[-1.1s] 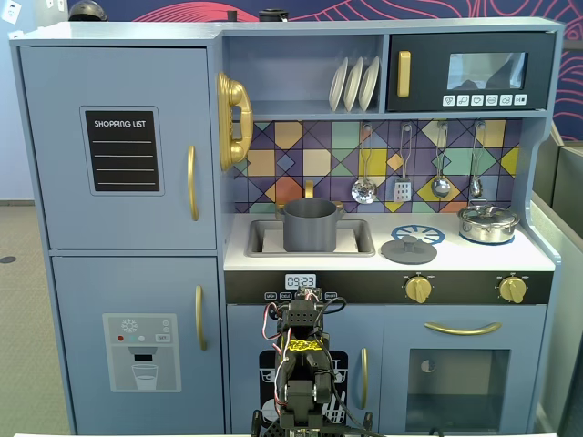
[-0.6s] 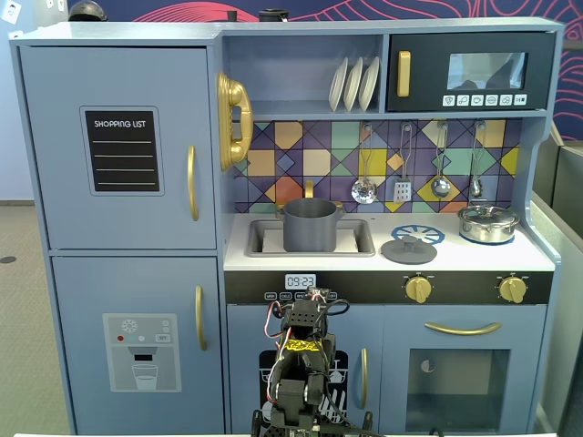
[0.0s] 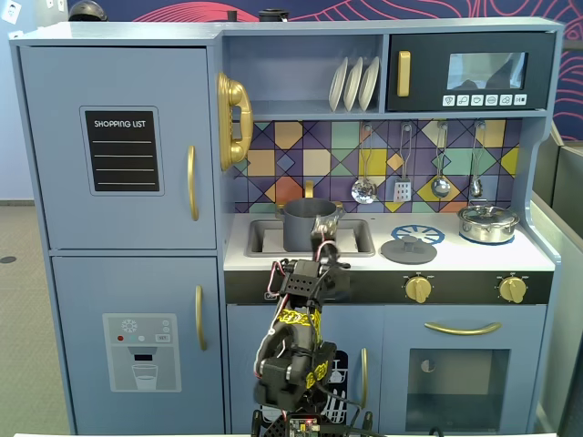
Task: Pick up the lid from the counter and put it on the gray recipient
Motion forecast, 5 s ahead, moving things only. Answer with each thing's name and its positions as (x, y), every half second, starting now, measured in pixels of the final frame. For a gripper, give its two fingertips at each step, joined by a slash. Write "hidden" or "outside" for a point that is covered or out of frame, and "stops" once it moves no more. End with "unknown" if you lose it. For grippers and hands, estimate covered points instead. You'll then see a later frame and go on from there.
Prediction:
gray pot lid: (409, 250) (409, 250) (409, 250) (409, 250) (409, 250) (411, 250) (403, 237) (388, 216) (346, 205) (312, 196) (308, 200)
black robot gripper: (332, 271)/(341, 271) (360, 250)/(387, 244) (379, 252)/(404, 247) (393, 252)/(418, 248) (401, 248)/(425, 247) (406, 245)/(422, 245) (398, 230)/(410, 230) (383, 208)/(394, 209) (341, 197)/(352, 198) (306, 189)/(317, 189) (304, 193)/(315, 193)

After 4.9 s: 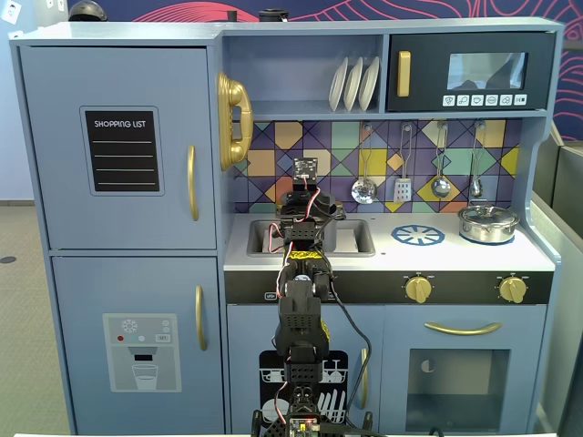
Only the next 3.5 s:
black robot gripper: (303, 192)/(314, 192) (305, 197)/(316, 197) (304, 200)/(327, 200) (302, 213)/(326, 211) (304, 267)/(316, 267) (305, 321)/(312, 321) (304, 331)/(309, 331) (302, 331)/(307, 331)

